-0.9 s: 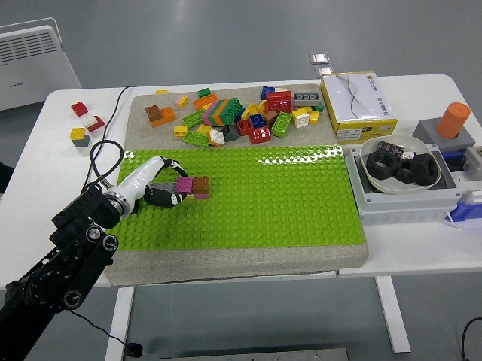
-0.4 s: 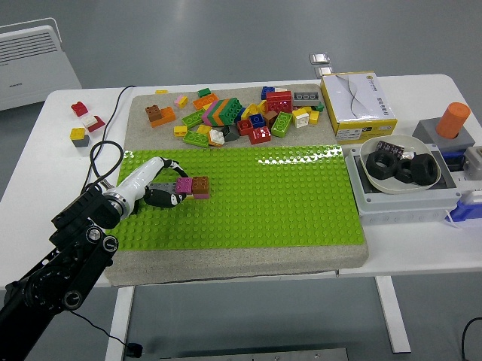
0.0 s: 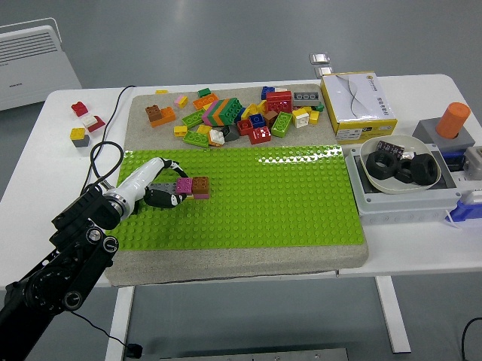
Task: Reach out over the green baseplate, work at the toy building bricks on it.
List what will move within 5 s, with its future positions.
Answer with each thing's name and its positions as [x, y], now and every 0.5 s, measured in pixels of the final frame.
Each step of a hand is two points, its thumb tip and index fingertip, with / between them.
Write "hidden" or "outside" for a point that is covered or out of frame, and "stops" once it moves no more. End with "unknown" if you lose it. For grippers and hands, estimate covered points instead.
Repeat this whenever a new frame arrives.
white and black robot hand: [185, 196]/[187, 177] [185, 195]/[187, 176] [184, 192]/[186, 174] [183, 193]/[187, 174] [184, 193]/[187, 175] [187, 200]/[189, 176] [188, 201]/[182, 168] [195, 188]/[177, 158] [201, 190]/[181, 171] [202, 197]/[181, 180] [204, 199]/[184, 183]

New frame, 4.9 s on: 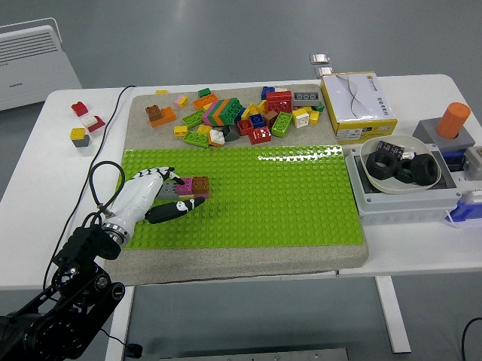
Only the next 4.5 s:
white and black robot hand: [204, 199]/[184, 183] [205, 200]/[185, 183] [204, 201]/[184, 184] [202, 194]/[182, 175] [196, 194]/[177, 174] [191, 195]/[172, 175] [186, 192]/[168, 173] [178, 168]/[166, 151] [153, 114]/[154, 89] [127, 59]/[136, 32]

